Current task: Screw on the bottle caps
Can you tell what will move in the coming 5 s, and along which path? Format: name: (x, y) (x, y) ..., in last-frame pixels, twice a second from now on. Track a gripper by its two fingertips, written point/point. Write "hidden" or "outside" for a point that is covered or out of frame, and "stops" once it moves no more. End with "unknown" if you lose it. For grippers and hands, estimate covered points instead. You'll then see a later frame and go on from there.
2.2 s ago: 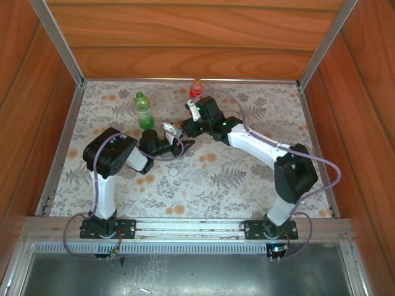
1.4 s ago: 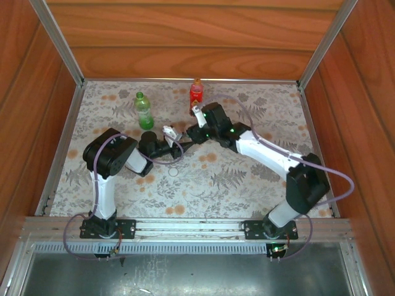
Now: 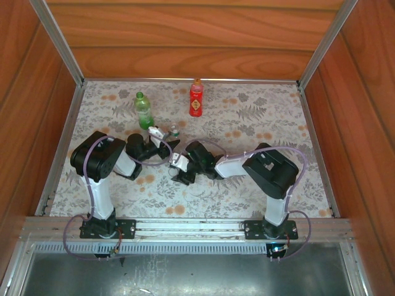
clear plastic bottle: (175, 134) (176, 135) (183, 142) (187, 146) stops
white bottle cap: (173, 171) (182, 169) hidden hidden hidden hidden hidden hidden hidden hidden hidden
robot's left gripper: (173, 133)/(179, 140) (173, 133)/(179, 141) (183, 140)/(188, 149) (187, 144)/(191, 153) stops
robot's right gripper: (172, 180)/(176, 166) (173, 177)/(175, 169) (208, 158)/(215, 155) (214, 154)/(226, 151) (214, 153)/(226, 151) (216, 158)/(225, 157) (217, 159)/(225, 158) (215, 147)/(223, 145) (198, 138)/(206, 135) (186, 140)/(194, 136) (186, 141)/(193, 137)

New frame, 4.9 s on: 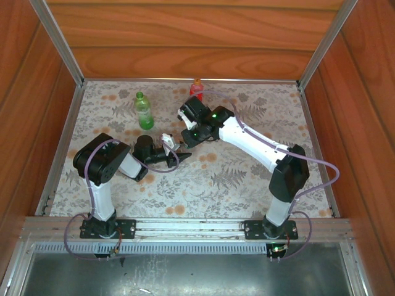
clear plastic bottle: (188, 146) (188, 146) (188, 146) (194, 147) (200, 148) stops
robot's left gripper: (188, 145)/(191, 154) (188, 145)/(191, 154) (188, 145)/(192, 154) (192, 146)/(195, 155) (201, 146)/(204, 156) stops
robot's right gripper: (186, 141)/(194, 137) (186, 141)/(193, 137) (186, 142)/(194, 137) (190, 143)/(198, 138) (199, 143)/(207, 140) (197, 145)/(208, 140) (201, 140)/(212, 136) (203, 139)/(209, 137) (203, 140)/(208, 139) stops

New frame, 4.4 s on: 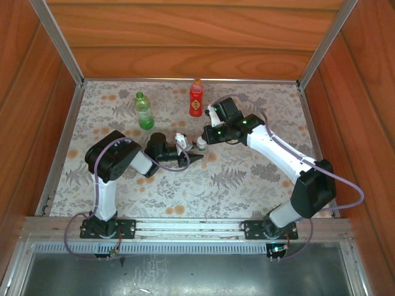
robot's left gripper: (201, 147)/(204, 156) (201, 147)/(204, 156) (201, 147)/(204, 156) (201, 147)/(204, 156) (201, 147)/(204, 156) (202, 147)/(204, 157) (202, 147)/(204, 157) (201, 147)/(204, 156) (197, 142)/(199, 152) (194, 145)/(196, 155) (193, 145)/(196, 156)
robot's right gripper: (203, 139)/(207, 139) (203, 137)/(206, 137) (205, 140)/(207, 140) (206, 145)/(210, 145) (203, 137)/(206, 137) (207, 147)/(210, 146) (203, 138)/(206, 138) (204, 151)/(212, 149) (211, 157)/(217, 141) (199, 151)/(199, 133) (199, 151)/(198, 138)

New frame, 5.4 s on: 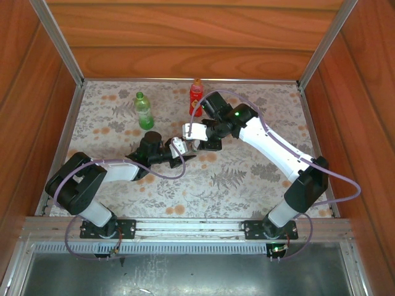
clear plastic bottle: (194, 149) (194, 149) (194, 149) (194, 149) (193, 150) (193, 151) (193, 151) (193, 151) (197, 147) (200, 146) (206, 136)
white bottle cap: (196, 143) (196, 143) (196, 143) hidden hidden (195, 145) (194, 144) hidden (200, 138) (201, 138) (208, 127)
robot's right gripper: (199, 150)/(198, 137) (198, 150)/(197, 140) (196, 149)/(199, 141) (194, 147)/(203, 144) (198, 155)/(201, 142) (198, 152)/(198, 141) (197, 150)/(199, 142) (196, 150)/(201, 143) (196, 154)/(204, 140) (195, 147)/(204, 136) (196, 143)/(202, 137)

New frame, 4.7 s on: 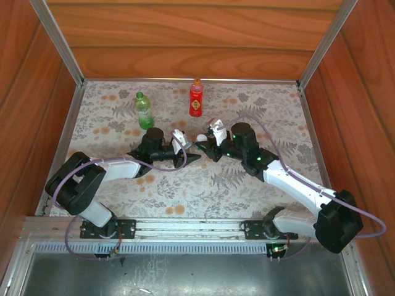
clear plastic bottle: (201, 147) (210, 130) (220, 112) (225, 107) stops
white bottle cap: (202, 138) (212, 120) (222, 102) (227, 95) stops
green plastic bottle: (144, 112) (144, 112) (144, 112) (144, 112) (144, 112) (144, 112) (144, 112) (143, 110) (141, 108) (137, 107) (135, 108)
robot's left gripper: (198, 145)/(201, 156) (193, 136)/(201, 156) (172, 131)/(186, 148) (155, 126)/(174, 139) (143, 121)/(163, 131) (126, 110)/(147, 116) (132, 98)/(151, 104) (137, 99)/(151, 103) (138, 99)/(150, 102) (130, 96)/(143, 100) (127, 97)/(140, 100)
robot's right gripper: (196, 144)/(202, 138) (199, 139)/(205, 133) (218, 105)/(226, 102) (222, 98)/(230, 95) (219, 97)/(236, 91) (212, 102)/(229, 90) (209, 111)/(225, 99) (209, 111)/(225, 99) (200, 115)/(214, 102) (160, 162)/(163, 146) (151, 172)/(150, 160)

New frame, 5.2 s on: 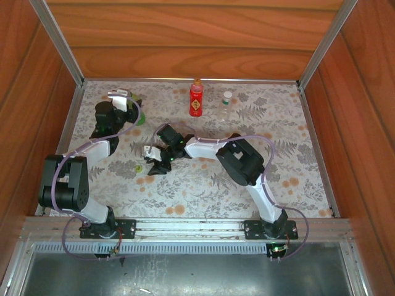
green plastic bottle: (135, 108) (135, 108) (135, 110) (145, 116) (170, 128) (191, 138) (194, 142) stops
yellow-green bottle cap: (138, 168) (138, 168) (142, 168) (146, 168) hidden hidden hidden (228, 158) stops
robot's left gripper: (127, 97)/(140, 101) (127, 97)/(140, 100) (127, 99)/(140, 102) (133, 100)/(145, 105) (167, 113)/(177, 122) (192, 127)/(199, 138) (194, 131)/(201, 143) (193, 130)/(202, 146) (192, 131)/(202, 147) (180, 130)/(194, 148) (179, 132)/(192, 150)
robot's right gripper: (149, 175)/(148, 164) (139, 175)/(138, 167) (136, 174)/(135, 168) (162, 163)/(163, 157) (206, 154)/(212, 150) (225, 154)/(234, 152) (220, 147)/(236, 144) (216, 140)/(236, 136) (214, 140)/(233, 136) (217, 137)/(237, 131) (217, 141)/(236, 135)

